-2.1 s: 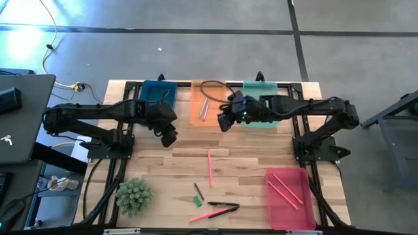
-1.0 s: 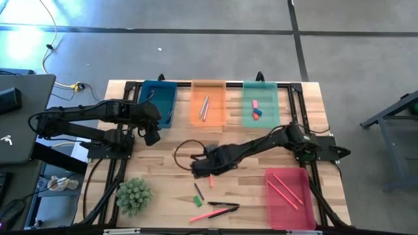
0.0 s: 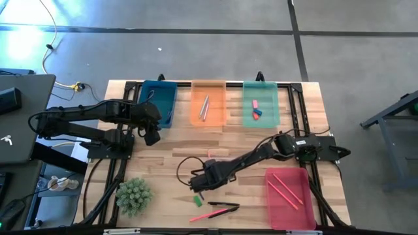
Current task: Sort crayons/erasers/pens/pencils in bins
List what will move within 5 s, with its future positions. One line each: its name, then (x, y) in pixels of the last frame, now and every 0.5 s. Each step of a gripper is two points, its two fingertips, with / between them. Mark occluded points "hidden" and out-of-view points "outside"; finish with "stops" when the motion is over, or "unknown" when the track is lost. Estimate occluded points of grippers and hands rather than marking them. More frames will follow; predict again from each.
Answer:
pink pencil: (210, 168) (209, 169) (209, 169) (208, 168) (212, 166) (222, 157) (237, 148) (253, 140) (268, 161) (280, 185) (278, 191)
robot's right gripper: (210, 184)/(217, 182) (212, 185)/(218, 183) (213, 184)/(214, 183) (214, 184)/(214, 184) (215, 182)/(216, 182) (224, 169)/(225, 168) (238, 156)/(238, 156) (257, 154)/(257, 154) (276, 176)/(276, 176) (288, 201)/(288, 201) (292, 210)/(292, 210)

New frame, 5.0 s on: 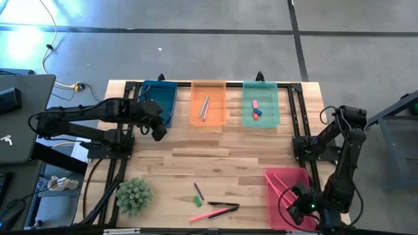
pink pencil: (278, 191) (280, 187) (287, 181) (288, 188) (283, 197) stops
robot's left gripper: (164, 120)/(167, 124) (164, 120)/(167, 124) (164, 120)/(167, 124) (164, 120)/(167, 124) (164, 120)/(167, 124) (164, 120)/(167, 124) (164, 121)/(167, 125) (167, 119)/(170, 128) (180, 120)/(180, 130) (185, 123)/(183, 135) (195, 140)/(192, 151)
robot's right gripper: (292, 210)/(292, 210) (291, 206)/(291, 206) (303, 200)/(303, 200) (303, 208)/(303, 208) (295, 215)/(295, 215) (294, 216)/(296, 214) (285, 213)/(291, 210) (277, 197)/(282, 194) (262, 176)/(268, 174) (254, 165)/(260, 163) (266, 154)/(273, 153)

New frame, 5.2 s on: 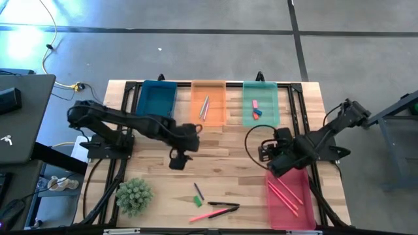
dark blue crayon: (199, 191) (199, 191) (199, 191) (199, 191) (199, 191) (199, 191) (199, 191) hidden hidden hidden (204, 178)
robot's left gripper: (195, 148)/(192, 159) (196, 165)/(192, 175) (197, 174)/(192, 184) (203, 175)/(198, 185) (201, 179)/(194, 189) (203, 181)/(196, 190) (200, 183)/(195, 190) (199, 186)/(197, 188) (198, 184)/(198, 185) (199, 184)/(198, 184) (199, 177)/(199, 177)
robot's right gripper: (269, 149)/(275, 148) (269, 142)/(275, 141) (268, 140)/(274, 139) stops

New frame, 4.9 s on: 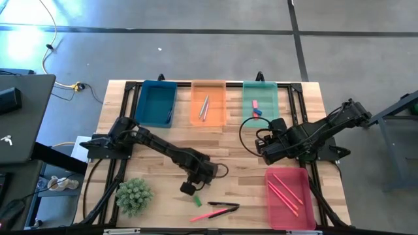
dark blue crayon: (204, 181) (206, 169) (198, 141) (181, 121) hidden hidden hidden hidden (167, 117) stops
robot's left gripper: (199, 179)/(198, 180) (202, 169)/(202, 169) (195, 142)/(195, 142) (172, 114)/(172, 114) (160, 108)/(160, 108) (159, 112)/(160, 112) (160, 114)/(161, 114) (160, 109)/(164, 112) (164, 99)/(167, 102) (161, 109)/(163, 112) (163, 123)/(164, 126)
robot's right gripper: (267, 139)/(273, 138) (267, 139)/(273, 138) (266, 140)/(272, 138) (262, 139)/(268, 138) (257, 135)/(263, 134) (257, 134)/(263, 133) (245, 139)/(250, 138) (225, 149)/(229, 146) (216, 154)/(219, 149) (213, 156)/(215, 151) (208, 156)/(211, 150)

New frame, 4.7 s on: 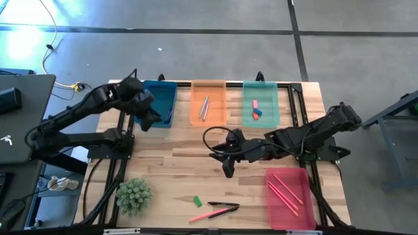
robot's right gripper: (210, 155)/(212, 149) (213, 167)/(215, 160) (217, 193)/(218, 186) (215, 203)/(215, 196) (213, 206)/(214, 197) (214, 208)/(215, 199) (214, 209)/(215, 200) (217, 204)/(218, 200) (224, 197)/(224, 194) (222, 195)/(223, 194) (220, 194)/(220, 193)

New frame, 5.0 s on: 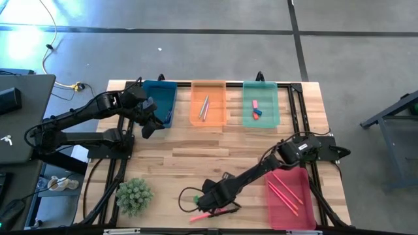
black pen: (228, 198) (222, 179) (215, 159) (211, 139) (208, 120) (207, 109) (207, 110) (213, 110) (219, 110) hidden hidden
robot's left gripper: (163, 124)/(164, 128) (163, 125)/(164, 128) (163, 124)/(164, 128) (163, 124)/(164, 128) (163, 124)/(164, 127) (163, 119)/(164, 123) (163, 119)/(164, 123) (163, 119)/(164, 123) (163, 119)/(164, 127) (167, 127)/(166, 135) (172, 135)/(169, 144)
robot's right gripper: (220, 194)/(220, 193) (213, 184)/(214, 183) (206, 157)/(206, 157) (208, 121)/(208, 121) (201, 97)/(202, 97) (201, 102)/(201, 102) (203, 104)/(204, 104) (203, 101)/(207, 99) (204, 98)/(208, 95) (211, 115)/(215, 112) (220, 130)/(225, 127)

